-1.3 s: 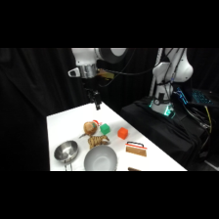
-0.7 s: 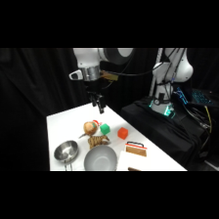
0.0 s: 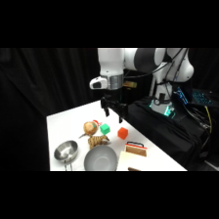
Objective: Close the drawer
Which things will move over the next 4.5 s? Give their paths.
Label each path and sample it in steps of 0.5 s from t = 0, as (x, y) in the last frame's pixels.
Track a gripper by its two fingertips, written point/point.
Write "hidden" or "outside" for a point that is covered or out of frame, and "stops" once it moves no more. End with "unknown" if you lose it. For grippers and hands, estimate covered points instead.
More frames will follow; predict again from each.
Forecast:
wooden drawer with red front and black handle: (136, 153) (136, 153) (136, 153) (136, 153) (136, 153) (137, 155) (137, 161) (137, 163) stops
gripper: (107, 115)/(120, 122) (119, 121)/(134, 126) (128, 128)/(143, 131) (133, 135)/(148, 138) (135, 142)/(150, 145) (135, 150)/(151, 153) (138, 156)/(155, 160) (137, 161)/(156, 164) (132, 153)/(150, 157) (130, 142)/(150, 148)

